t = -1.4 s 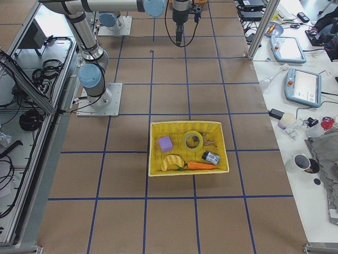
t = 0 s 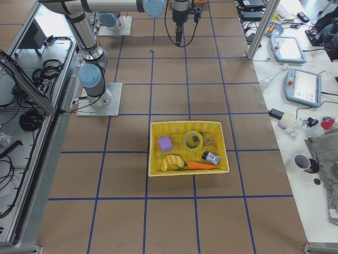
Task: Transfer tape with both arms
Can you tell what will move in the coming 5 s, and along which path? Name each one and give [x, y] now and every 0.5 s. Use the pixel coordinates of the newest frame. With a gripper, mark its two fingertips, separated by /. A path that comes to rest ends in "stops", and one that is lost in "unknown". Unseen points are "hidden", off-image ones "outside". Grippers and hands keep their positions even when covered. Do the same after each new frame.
left gripper: [178, 46]/[178, 43] [178, 46]/[178, 43] [178, 47]/[178, 44] [179, 49]/[179, 46] [182, 56]/[182, 53] [185, 64]/[185, 61] [190, 81]/[189, 78] [195, 109]/[194, 105] [197, 130]/[197, 125] [196, 138]/[196, 134] [195, 143]/[195, 139]

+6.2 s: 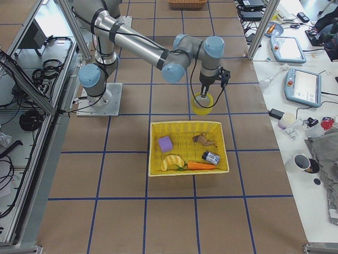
yellow tape roll: [202, 104] [203, 83] [203, 62] [202, 57] stops
left gripper: [203, 98]/[203, 96] [204, 79]/[204, 77] [205, 60]/[204, 58] [204, 55]/[203, 53] [202, 54]/[201, 52] [201, 57]/[200, 55] [200, 61]/[199, 58] [197, 64]/[196, 62] [181, 65]/[180, 62] [184, 56]/[184, 53] [186, 48]/[187, 45]
right gripper: outside outside outside outside outside outside outside outside [201, 17]/[201, 15] [201, 35]/[200, 32] [200, 51]/[200, 47]

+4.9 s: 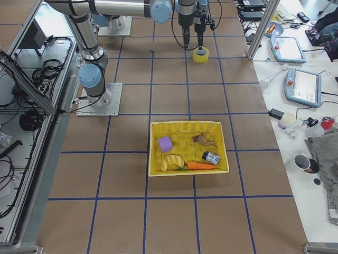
yellow tape roll: [201, 55] [201, 55] [200, 54] [200, 29] [200, 4] hidden hidden hidden hidden hidden hidden

